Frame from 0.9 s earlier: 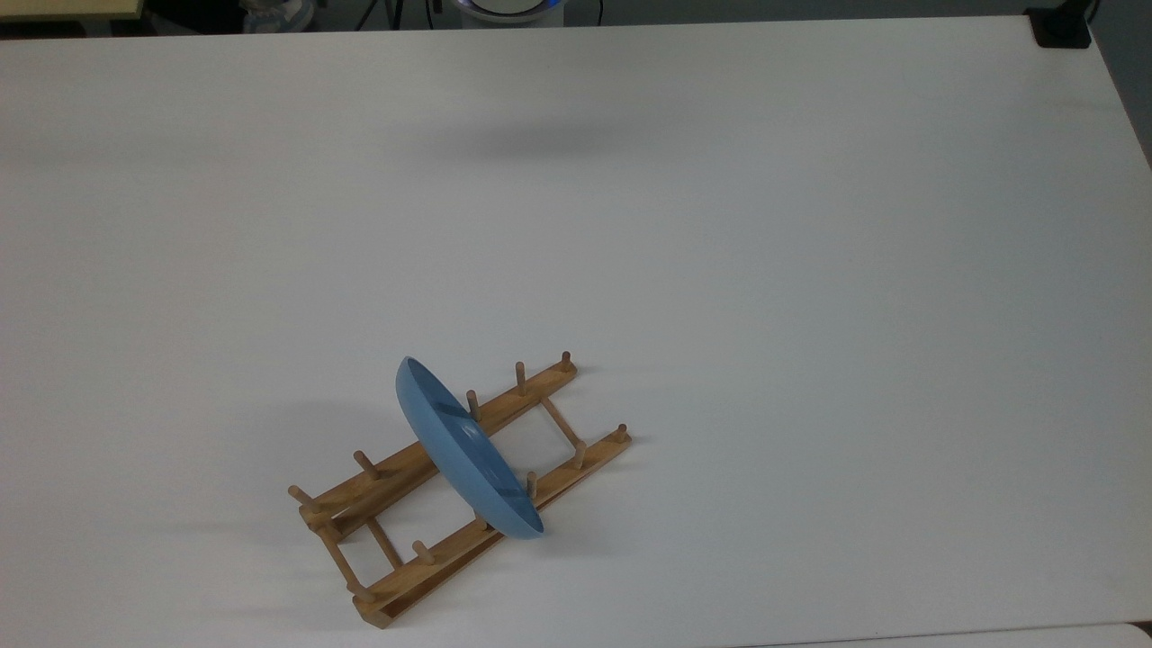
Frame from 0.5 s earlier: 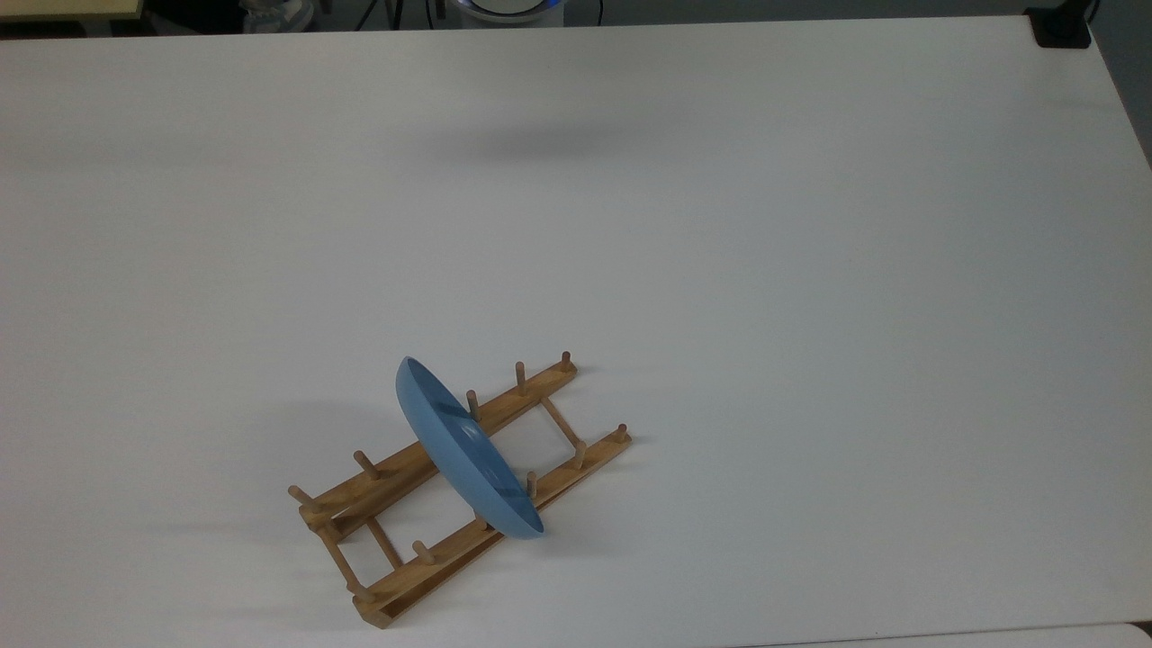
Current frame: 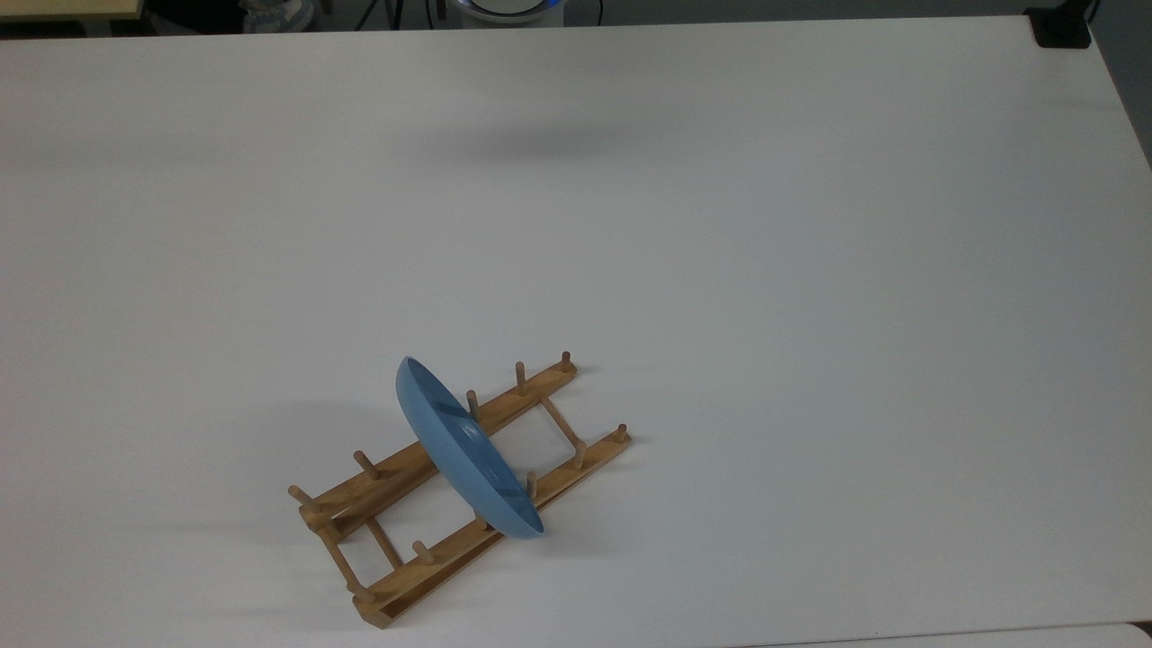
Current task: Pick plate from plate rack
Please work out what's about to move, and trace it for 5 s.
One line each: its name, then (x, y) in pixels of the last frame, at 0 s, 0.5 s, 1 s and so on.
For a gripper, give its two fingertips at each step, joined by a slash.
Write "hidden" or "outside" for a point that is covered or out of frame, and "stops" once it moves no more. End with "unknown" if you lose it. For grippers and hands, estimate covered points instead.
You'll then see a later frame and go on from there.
blue plate: (468, 448) (468, 448) (468, 448) (469, 451) (473, 453) (467, 449) (459, 422) (468, 386) (578, 335) (595, 233) (586, 159)
wooden plate rack: (463, 490) (463, 490) (463, 490) (463, 490) (464, 491) (464, 491) (466, 471) stops
gripper: (333, 13)/(437, 17) (344, 109)/(449, 110) (387, 287)/(477, 290) (400, 369)/(459, 378) (402, 374)/(436, 379) (396, 375)/(410, 378) (362, 359)/(370, 361) (355, 321)/(363, 323) (490, 287)/(498, 288) (515, 197)/(521, 195) (515, 192)/(518, 188)

